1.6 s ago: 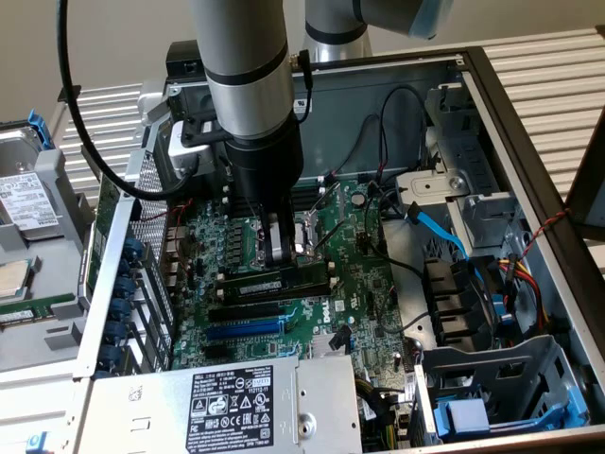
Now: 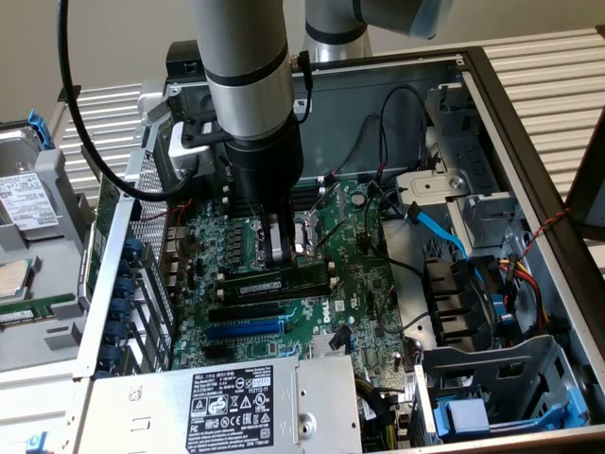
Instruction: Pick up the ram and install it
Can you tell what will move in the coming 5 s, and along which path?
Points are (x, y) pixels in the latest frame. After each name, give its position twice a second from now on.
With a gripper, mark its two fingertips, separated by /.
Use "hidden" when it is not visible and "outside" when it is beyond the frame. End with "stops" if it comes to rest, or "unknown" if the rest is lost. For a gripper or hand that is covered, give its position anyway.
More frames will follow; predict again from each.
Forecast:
black robot gripper: (281, 275)/(281, 270) (281, 279)/(281, 267) (282, 281)/(281, 263) (283, 280)/(281, 257) (281, 276)/(280, 255) (279, 273)/(278, 256) (276, 271)/(275, 259) (275, 270)/(274, 263) stops

